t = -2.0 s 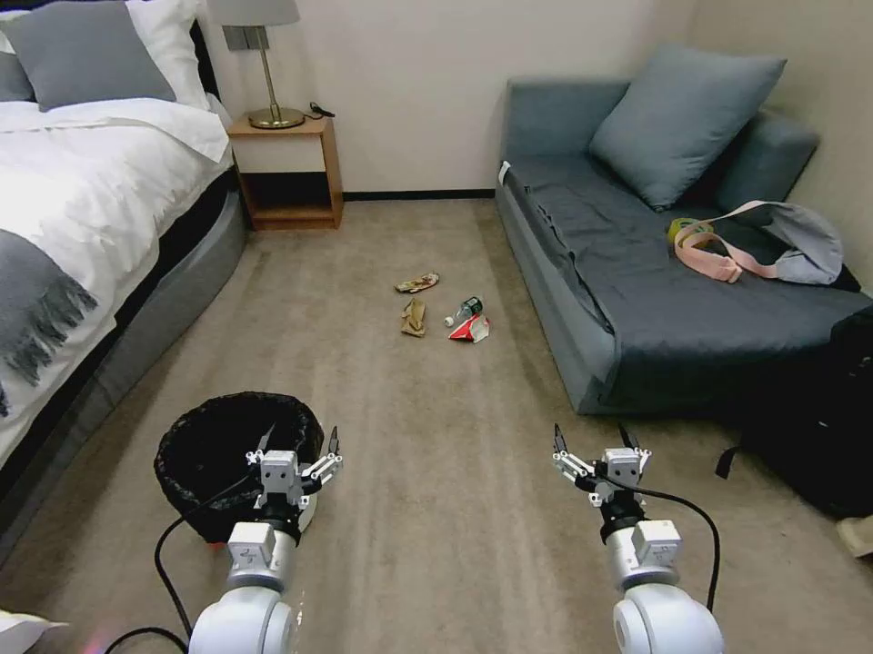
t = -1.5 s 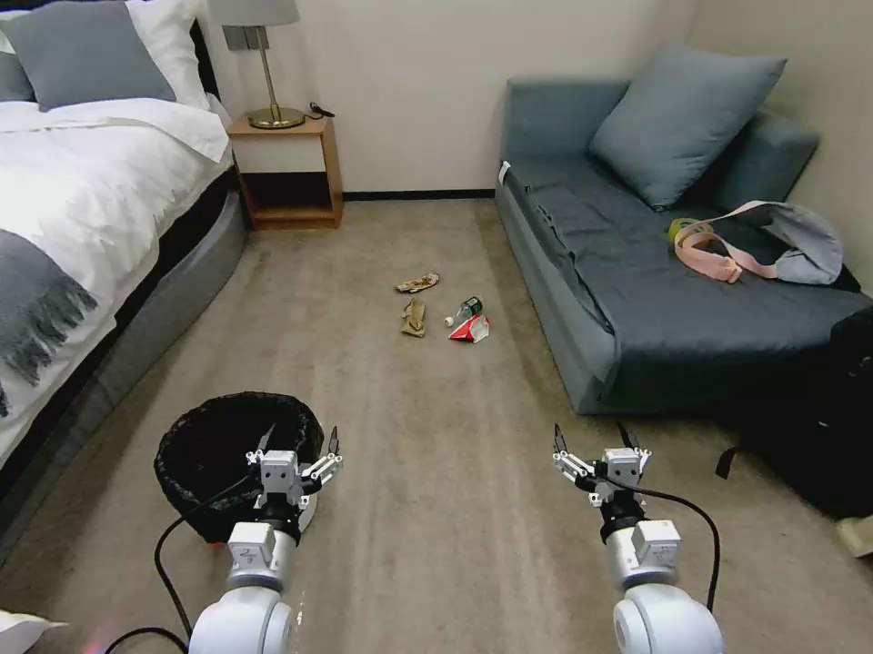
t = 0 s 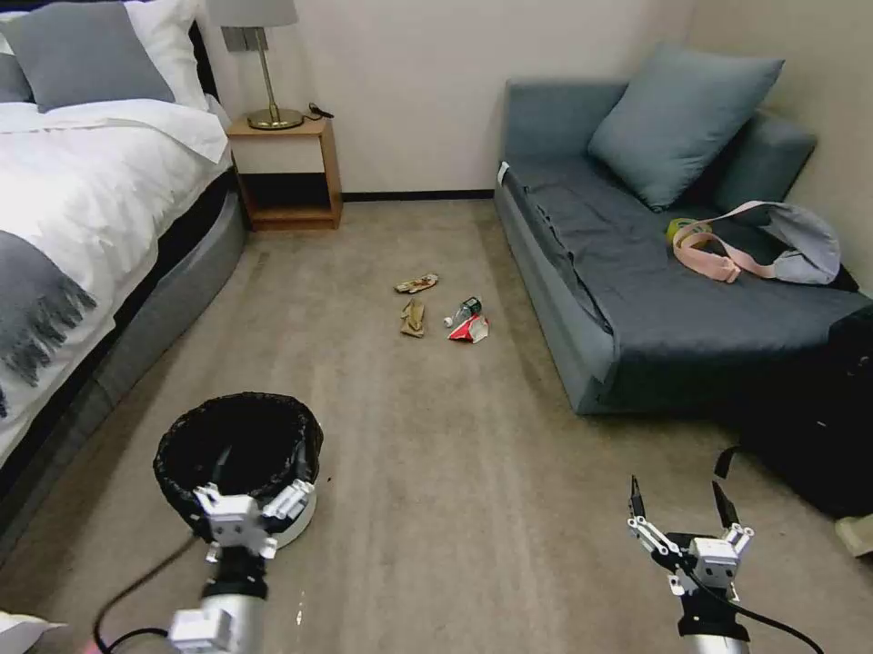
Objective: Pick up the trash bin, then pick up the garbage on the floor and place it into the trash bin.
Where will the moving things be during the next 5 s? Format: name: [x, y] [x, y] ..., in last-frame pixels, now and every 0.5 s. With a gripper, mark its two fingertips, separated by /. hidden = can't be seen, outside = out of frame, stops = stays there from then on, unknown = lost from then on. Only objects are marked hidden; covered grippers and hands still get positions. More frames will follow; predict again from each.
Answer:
trash bin with black liner: [240, 471] [240, 471] [240, 471] [240, 471] [240, 471] [241, 472] [245, 477] [255, 491] [264, 486] [265, 478] [266, 463]
robot's left gripper: [222, 451]/[297, 447] [98, 398]/[187, 379] [63, 422]/[146, 397] outside/[80, 409] [83, 466]/[138, 450] [141, 476]/[190, 468] [173, 476]/[214, 471] [193, 482]/[204, 480] [201, 478]/[204, 478] [203, 460]/[204, 460] [200, 451]/[202, 451]
robot's right gripper: [714, 489]/[636, 484] [698, 442]/[616, 446] [686, 441]/[608, 445] [672, 409]/[604, 416] [630, 417]/[564, 429] [617, 420]/[555, 431] [605, 422]/[544, 434] [615, 423]/[553, 435] [623, 423]/[559, 435] [625, 422]/[559, 435] [634, 416]/[565, 430]

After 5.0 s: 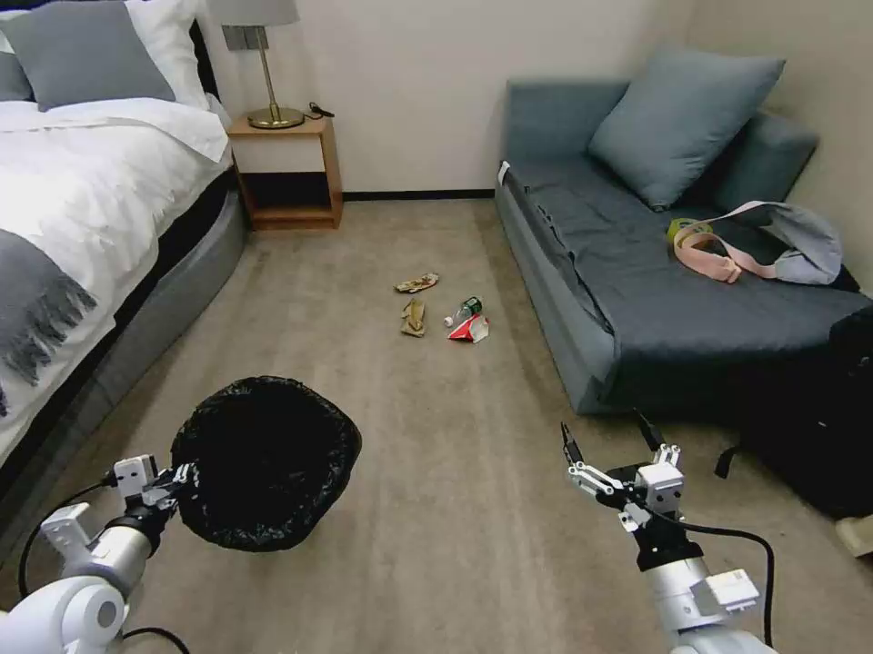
trash bin with black liner: [266, 463] [252, 466] [230, 462] [206, 456] [207, 451] [195, 450] [192, 449] [195, 451] [214, 439] [217, 433] [208, 429]
red and white wrapper: [471, 328] [471, 328] [471, 328] [471, 328] [471, 342] [473, 360] [477, 389] [482, 422] [484, 465] [486, 478] [486, 478]
clear plastic bottle with green label: [465, 312] [465, 312] [465, 312] [465, 312] [465, 323] [468, 339] [471, 366] [475, 395] [477, 435] [477, 446] [477, 446]
robot's left gripper: [200, 451]/[202, 451] [186, 460]/[187, 460] [161, 459]/[162, 458] [136, 457]/[138, 456] [137, 451]/[139, 450] [123, 451]/[125, 450] [120, 451]/[121, 450] [124, 452]/[126, 451] [146, 432]/[148, 432] [147, 423]/[149, 422] [142, 419]/[143, 418]
robot's right gripper: [634, 416]/[565, 430] [638, 409]/[567, 426] [632, 410]/[562, 428] [631, 411]/[561, 430] [630, 413]/[560, 431] [623, 414]/[555, 432] [621, 412]/[553, 431] [617, 412]/[549, 431] [615, 413]/[548, 430] [599, 417]/[537, 433] [519, 403]/[473, 419]

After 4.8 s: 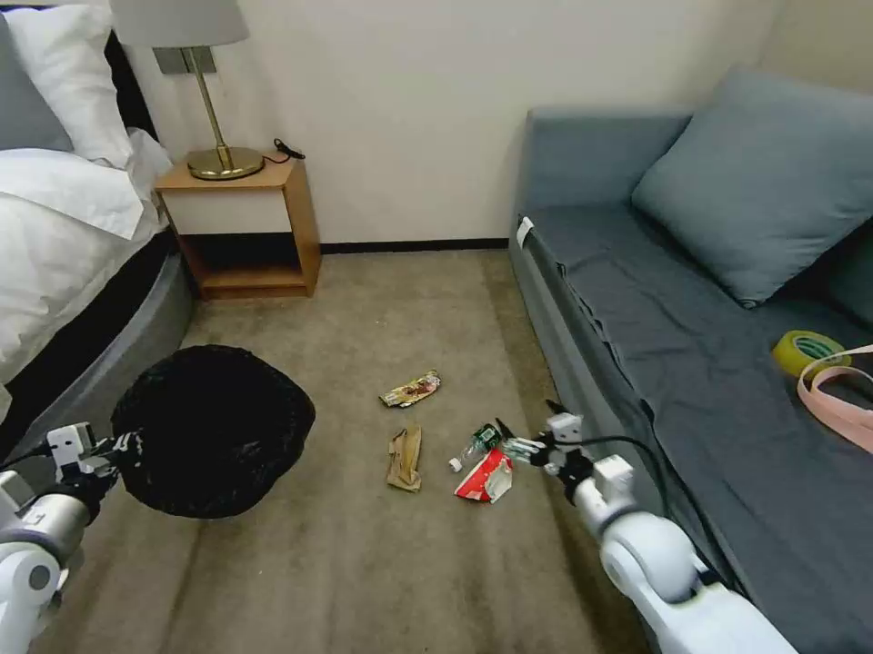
trash bin with black liner: [213, 431] [199, 426] [195, 425] [197, 430] [197, 434] [194, 436] [193, 439] [197, 443] [206, 447] [214, 449] [214, 454]
red and white wrapper: [486, 478] [486, 478] [486, 478] [486, 478] [486, 478] [486, 478] [490, 477] [496, 455] [455, 383] [321, 337] [194, 377]
robot's left gripper: [145, 421]/[147, 420] [130, 419]/[132, 419] [128, 420]/[129, 419] [132, 425]/[133, 425] [130, 431]/[131, 430] [128, 433]/[130, 432] [121, 439]/[122, 439] [132, 437]/[133, 436] [141, 447]/[142, 447] [150, 444]/[152, 444] [154, 449]/[156, 449]
robot's right gripper: [551, 404]/[501, 422] [485, 428]/[442, 428] [512, 464]/[470, 449] [519, 478]/[478, 465] [514, 481]/[472, 471] [507, 485]/[483, 480] [497, 484]/[496, 484] [505, 467]/[505, 467] [489, 393]/[489, 393] [360, 326]/[359, 326] [217, 382]/[216, 382]

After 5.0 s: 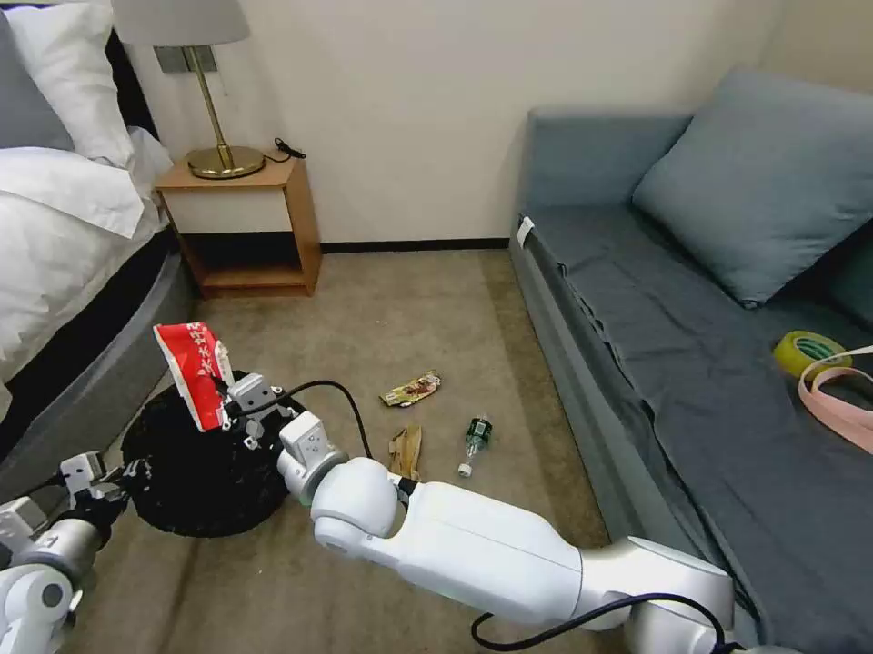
trash bin with black liner: [214, 454] [216, 453] [216, 452] [210, 448] [197, 439] [193, 430] [194, 423] [191, 421] [183, 421] [178, 421] [174, 418]
red and white wrapper: [195, 375] [184, 413] [208, 447] [237, 459] [227, 449] [225, 441] [227, 434] [224, 432] [217, 432] [212, 432] [209, 429]
robot's left gripper: [155, 449]/[156, 448] [151, 452]/[152, 451] [155, 450]/[156, 449] [144, 452]/[146, 451] [127, 439]/[128, 438] [130, 432]/[131, 431] [127, 424]/[129, 423] [129, 423]/[130, 422] [117, 424]/[118, 423] [112, 425]/[113, 424] [108, 422]/[109, 422]
robot's right gripper: [217, 379]/[217, 380] [206, 422]/[206, 422] [223, 422]/[195, 444] [243, 346]/[189, 396] [375, 235]/[312, 268] [573, 275]/[505, 288] [618, 353]/[544, 360] [613, 374]/[540, 382] [610, 374]/[536, 384] [607, 380]/[534, 390] [605, 381]/[533, 392]

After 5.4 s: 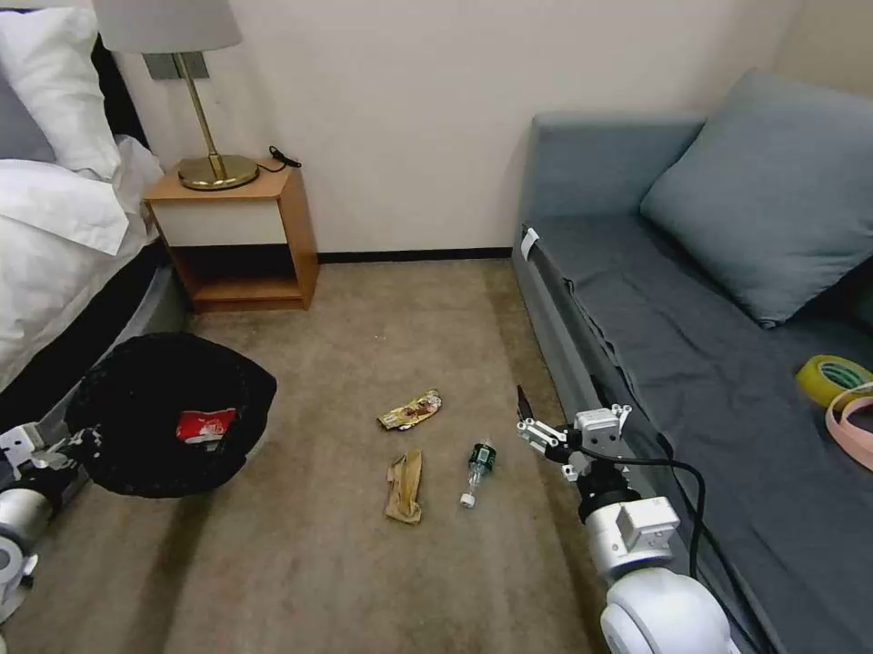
clear plastic bottle with green label: [477, 471] [480, 489] [482, 501] [482, 501] [482, 501] [482, 501] [482, 501] [482, 501] [482, 501] [484, 502] [490, 492]
robot's right gripper: [593, 381]/[522, 392] [583, 376]/[514, 387] [554, 362]/[493, 379] [518, 356]/[469, 371] [499, 428]/[453, 422] [520, 465]/[475, 455] [516, 488]/[471, 482] [511, 497]/[467, 490] [511, 503]/[468, 496] [503, 503]/[475, 498] [494, 499]/[484, 498]

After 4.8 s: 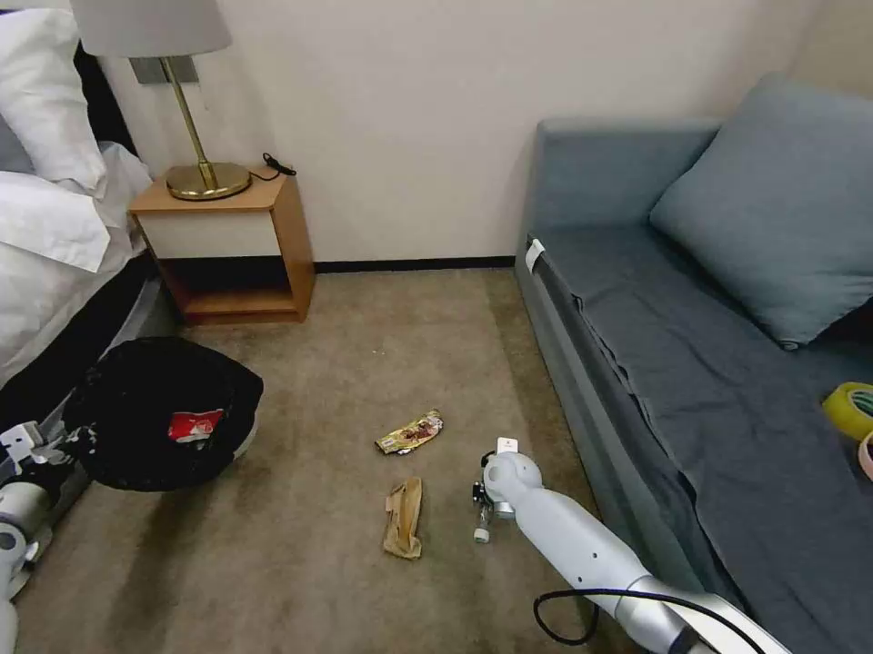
trash bin with black liner: [162, 413] [169, 413] [183, 420] [192, 427] [188, 430] [195, 426] [202, 424] [193, 420] [182, 422] [176, 421] [175, 422]
red and white wrapper: [195, 426] [202, 425] [214, 432] [223, 438] [221, 441] [229, 438] [236, 436] [227, 431] [215, 432] [208, 433] [206, 434]
clear plastic bottle with green label: [487, 503] [494, 476] [342, 375] [214, 307] [188, 364] [206, 389] [217, 415] [222, 436] [217, 447] [211, 448] [210, 449]
robot's left gripper: [99, 417]/[100, 417] [108, 416]/[109, 416] [122, 416]/[123, 416] [131, 427]/[132, 426] [130, 432]/[131, 431] [133, 430]/[134, 429] [143, 427]/[144, 427] [145, 425]/[146, 424] [113, 425]/[114, 425] stops
robot's right gripper: [495, 502]/[480, 500] [496, 474]/[486, 472] [400, 325]/[389, 326] [198, 302]/[184, 311] [194, 369]/[183, 380] [215, 392]/[205, 403] [228, 392]/[200, 422] [238, 360]/[189, 406] [277, 316]/[221, 349] [385, 384]/[339, 402] [416, 474]/[371, 487]

